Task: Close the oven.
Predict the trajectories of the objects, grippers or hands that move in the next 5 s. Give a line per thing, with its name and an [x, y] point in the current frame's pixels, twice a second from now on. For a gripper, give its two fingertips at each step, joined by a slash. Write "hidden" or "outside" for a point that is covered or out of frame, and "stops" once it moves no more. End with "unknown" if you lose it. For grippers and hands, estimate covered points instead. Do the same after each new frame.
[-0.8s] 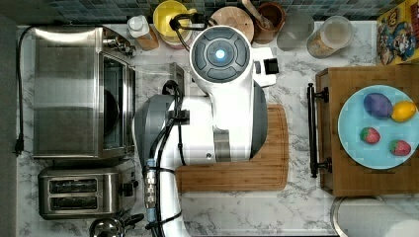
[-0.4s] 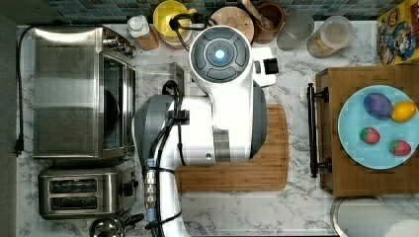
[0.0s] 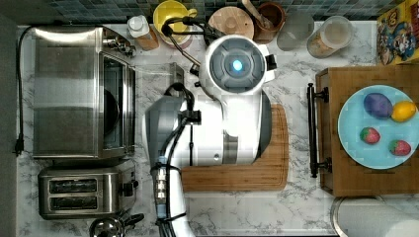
gripper: [221, 83]/[215, 80] [219, 99]/[213, 97] [210, 102]/[204, 101] [207, 105]/[202, 104] [198, 113]/[194, 112] [192, 106]/[187, 106] [190, 107]/[186, 107] [186, 112]/[182, 112] [186, 114]/[182, 113] [186, 115]/[182, 114] [180, 113]/[176, 112]

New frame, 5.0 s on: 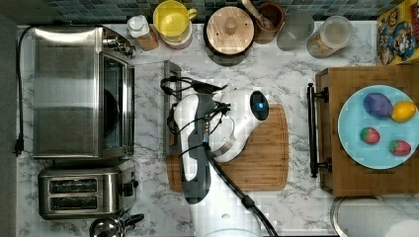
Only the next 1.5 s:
glass toaster oven door: [155, 108] [150, 107] [143, 106] [124, 105]
gripper: [180, 113]/[176, 112] [169, 111]/[164, 110] [154, 108]/[148, 108] [117, 100]/[112, 101]

